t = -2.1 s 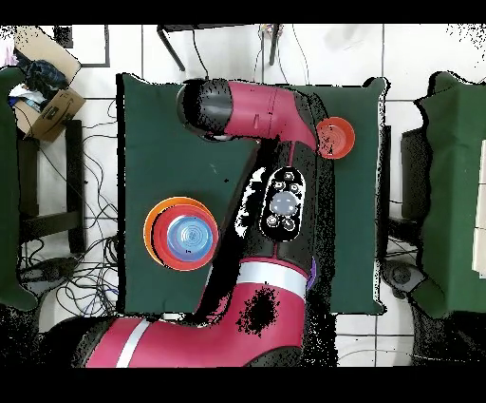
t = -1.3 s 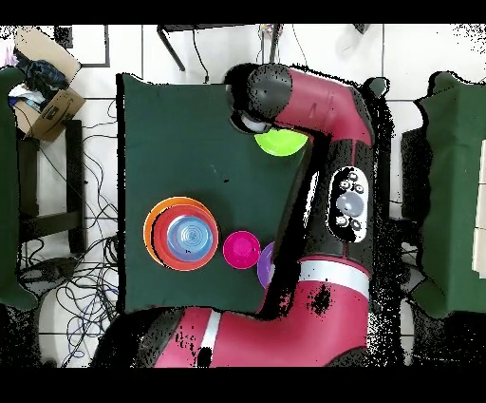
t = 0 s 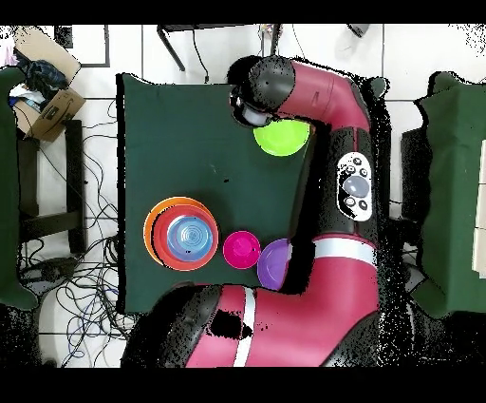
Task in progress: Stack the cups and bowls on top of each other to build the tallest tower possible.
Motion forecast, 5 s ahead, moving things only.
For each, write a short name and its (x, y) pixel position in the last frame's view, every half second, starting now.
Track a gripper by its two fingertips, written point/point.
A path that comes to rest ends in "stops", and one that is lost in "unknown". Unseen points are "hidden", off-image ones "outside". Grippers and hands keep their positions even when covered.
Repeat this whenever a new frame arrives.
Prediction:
gripper: (249, 103)/(264, 109) (249, 105)/(264, 110) (254, 103)/(269, 107) (256, 102)/(270, 106) (254, 107)/(268, 111) (250, 114)/(264, 117) (248, 124)/(262, 127) (251, 133)/(264, 134) (258, 131)/(263, 131) (265, 124)/(265, 124) (263, 123)/(263, 123)

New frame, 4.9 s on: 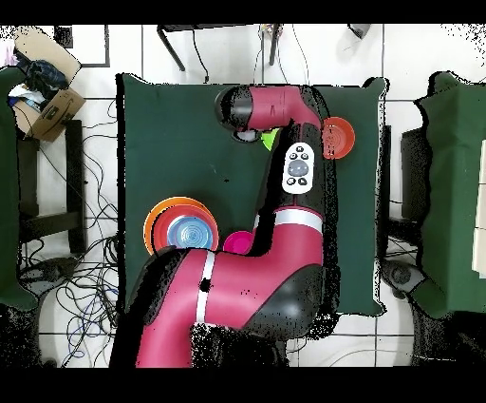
green bowl: (288, 127) (283, 125) (267, 121) (245, 125) (232, 125) (217, 125) (204, 129) (195, 141) (196, 161) (195, 182) (196, 202)
gripper: (264, 124)/(264, 124) (255, 120)/(255, 120) (239, 113)/(239, 113) (220, 118)/(220, 118) (206, 117)/(206, 117) (193, 117)/(193, 117) (174, 121)/(174, 121) (165, 139)/(165, 139) (171, 160)/(171, 160) (169, 181)/(169, 181) (171, 201)/(171, 201)

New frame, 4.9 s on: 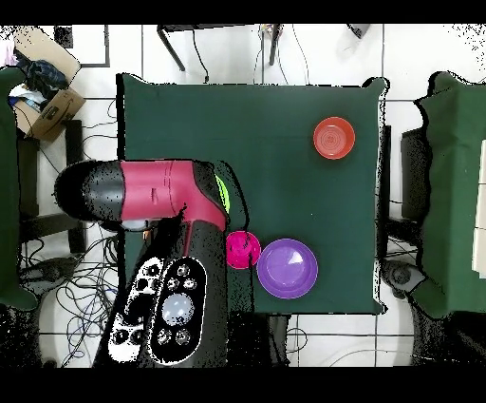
gripper: (171, 198)/(171, 198) (171, 206)/(171, 206) (166, 202)/(166, 202) (161, 205)/(161, 205) (164, 202)/(164, 202) (172, 193)/(172, 193) (174, 196)/(174, 196) (177, 196)/(177, 196) (179, 198)/(179, 198) (181, 195)/(181, 195) (172, 202)/(172, 202)

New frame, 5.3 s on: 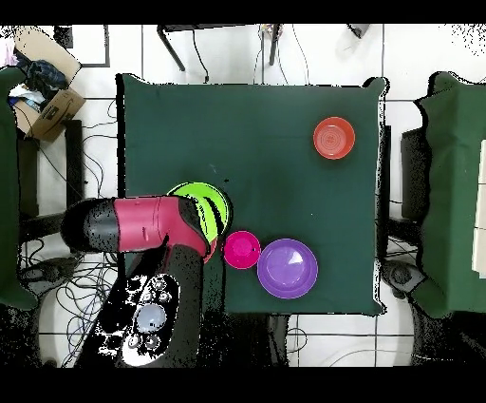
green bowl: (196, 215) (194, 218) (194, 221) (195, 222) (195, 226) (196, 236) (194, 244) (191, 247) (187, 248) (185, 250) (185, 255)
gripper: (170, 209)/(170, 209) (168, 213)/(168, 213) (169, 216)/(169, 216) (170, 216)/(170, 216) (170, 219)/(170, 219) (171, 231)/(171, 231) (168, 239)/(168, 239) (164, 242)/(164, 242) (161, 244)/(161, 244) (160, 245)/(160, 245) (160, 249)/(160, 249)

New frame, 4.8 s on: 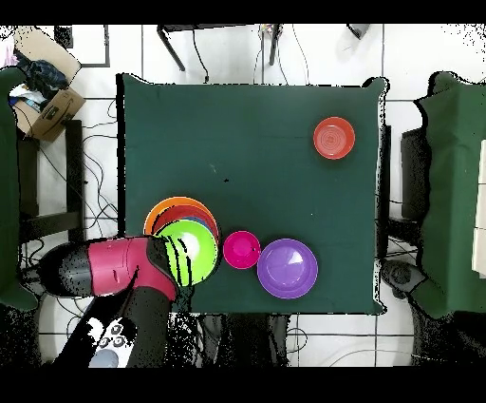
green bowl: (185, 253) (187, 257) (191, 256) (194, 252) (194, 251) (194, 251) (193, 249) (191, 244) (189, 240) stops
gripper: (160, 247)/(160, 247) (163, 250)/(163, 250) (169, 249)/(169, 249) (172, 246)/(172, 246) (172, 244)/(172, 244) (172, 244)/(172, 244) (172, 243)/(172, 243) (170, 236)/(170, 236) (169, 230)/(169, 230) (168, 226)/(169, 226) (161, 224)/(175, 225)

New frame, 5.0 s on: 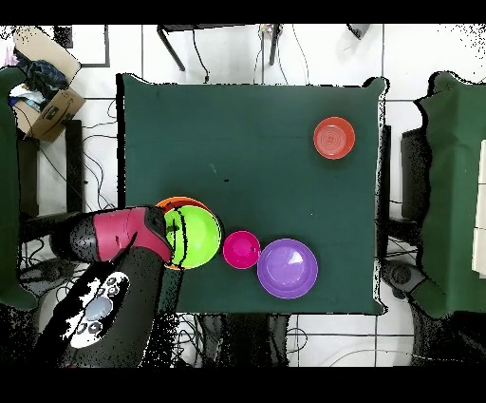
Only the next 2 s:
gripper: (160, 223)/(174, 225) (160, 223)/(173, 225) (157, 224)/(171, 226) (151, 225)/(166, 228) (147, 216)/(162, 218)

